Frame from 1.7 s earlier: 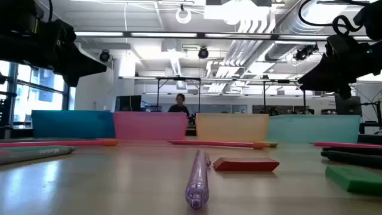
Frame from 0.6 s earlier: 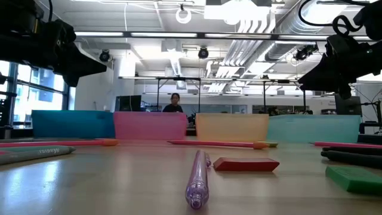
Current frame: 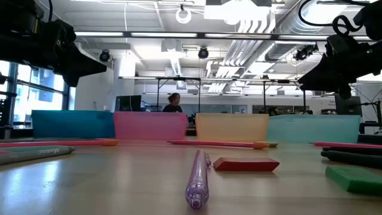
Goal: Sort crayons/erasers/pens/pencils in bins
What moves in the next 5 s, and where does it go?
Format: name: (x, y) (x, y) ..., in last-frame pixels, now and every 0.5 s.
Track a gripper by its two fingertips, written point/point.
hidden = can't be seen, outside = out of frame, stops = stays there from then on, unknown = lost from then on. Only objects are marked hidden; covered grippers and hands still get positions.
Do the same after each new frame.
robot's left gripper: (106, 57)/(106, 57) (106, 57)/(106, 57) (106, 57)/(106, 57) (106, 57)/(106, 57) (107, 55)/(107, 54) (107, 54)/(107, 54) (105, 54)/(103, 45) (108, 41)/(104, 26) outside (118, 12)/outside (131, 6)/outside

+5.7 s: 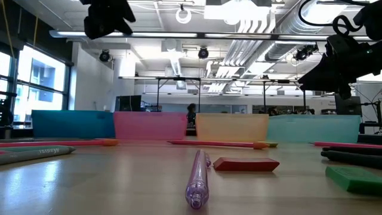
pink pencil: (56, 143) (56, 143) (56, 143) (56, 143) (56, 143) (56, 143) (54, 143) (53, 142) (105, 98) (152, 70) (159, 78)
robot's left gripper: (132, 19)/(134, 8) (115, 67)/(119, 61) (105, 94)/(110, 91) (106, 114)/(112, 112) (113, 118)/(119, 117) (108, 129)/(113, 129) (106, 134)/(109, 134) (106, 131)/(107, 131) (156, 73)/(156, 73) (174, 41)/(175, 41) (166, 54)/(167, 54)
robot's right gripper: (298, 84)/(301, 89) (297, 82)/(300, 88) (297, 81)/(300, 88) (298, 83)/(301, 89) (298, 83)/(301, 90) (298, 83)/(301, 90) (297, 79)/(299, 87) (296, 74)/(297, 82) (296, 55)/(296, 65) (293, 40)/(292, 50) (288, 31)/(289, 39)

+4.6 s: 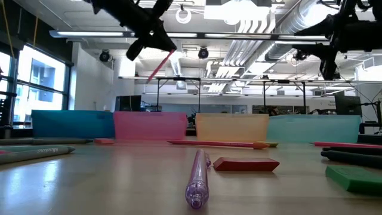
pink pencil: (160, 66) (159, 81) (158, 96) (156, 109) hidden hidden hidden hidden hidden hidden hidden
robot's left gripper: (175, 40)/(175, 40) (166, 60)/(167, 59) (166, 89)/(166, 89) (165, 94)/(167, 93) (164, 90)/(170, 87) (152, 63)/(156, 60) (138, 66)/(142, 63) (137, 68)/(141, 65) stops
robot's right gripper: (293, 37)/(291, 47) (285, 36)/(287, 44) (268, 53)/(272, 59) (263, 54)/(266, 60) (252, 39)/(255, 45) (265, 64)/(268, 68) (269, 92)/(275, 96) (272, 120)/(280, 121) (259, 123)/(273, 126) (261, 144)/(275, 144) (265, 147)/(276, 147)

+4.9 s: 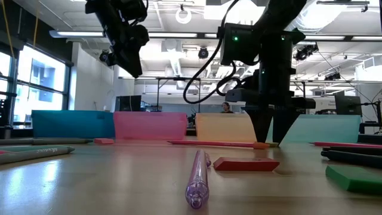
yellow eraser: (268, 145) (272, 145) (248, 126) (223, 98) (223, 100) hidden hidden hidden hidden hidden hidden
robot's left gripper: (137, 68)/(140, 65) (134, 70)/(137, 67) (128, 73)/(131, 71) (126, 74)/(129, 72) (125, 74)/(128, 72) (119, 74)/(122, 71) (96, 69)/(98, 65) (60, 78)/(58, 72) (62, 103)/(58, 100) (66, 115)/(63, 114) (67, 125)/(64, 125)
robot's right gripper: (263, 147)/(276, 147) (269, 147)/(275, 147) (245, 127)/(251, 128) (214, 93)/(218, 94) (222, 98)/(226, 98) (224, 118)/(228, 118) (223, 124)/(226, 124) (225, 123)/(230, 123) (225, 110)/(230, 110) (224, 104)/(230, 105) (224, 104)/(230, 105)

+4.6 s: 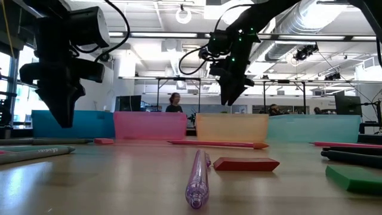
gray crayon: (68, 140) (69, 137) (70, 134) (71, 131) (92, 97) (101, 86) (100, 96) hidden hidden hidden hidden
robot's left gripper: (68, 115)/(65, 114) (68, 128)/(65, 128) (66, 131)/(66, 131) (76, 118)/(75, 118) (101, 82)/(101, 82) (101, 76)/(101, 76) (103, 95)/(104, 95) (105, 107)/(105, 107) (103, 109)/(106, 110) (111, 96)/(116, 96) (123, 84)/(127, 83)
robot's right gripper: (224, 104)/(230, 105) (224, 104)/(230, 105) (226, 95)/(231, 96) (232, 80)/(237, 82) (233, 79)/(239, 81) (233, 79)/(239, 81) (230, 75)/(235, 78) (239, 75)/(244, 77) (266, 89)/(269, 90) (295, 96)/(295, 97) (321, 94)/(314, 97)

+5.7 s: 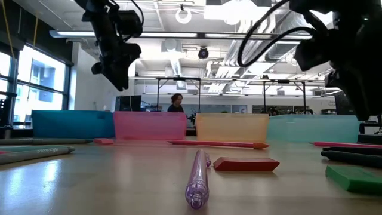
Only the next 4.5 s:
black pen: (369, 152) (369, 152) (369, 152) (364, 143) (318, 105) (281, 83) (282, 90) (290, 104) hidden hidden
robot's left gripper: (121, 81)/(126, 79) (121, 61)/(126, 57) (120, 53)/(124, 49) (116, 54)/(121, 50) (116, 56)/(120, 53) (116, 56)/(119, 53) (117, 55)/(121, 52) (116, 56)/(121, 52) (110, 56)/(119, 49) (95, 61)/(102, 54)
robot's right gripper: (375, 116)/(365, 120) outside/(372, 142) outside outside (309, 102)/(310, 102) (271, 80)/(271, 80) (276, 80)/(276, 80) (291, 104)/(292, 104) (297, 121)/(298, 121) (302, 130)/(303, 130)

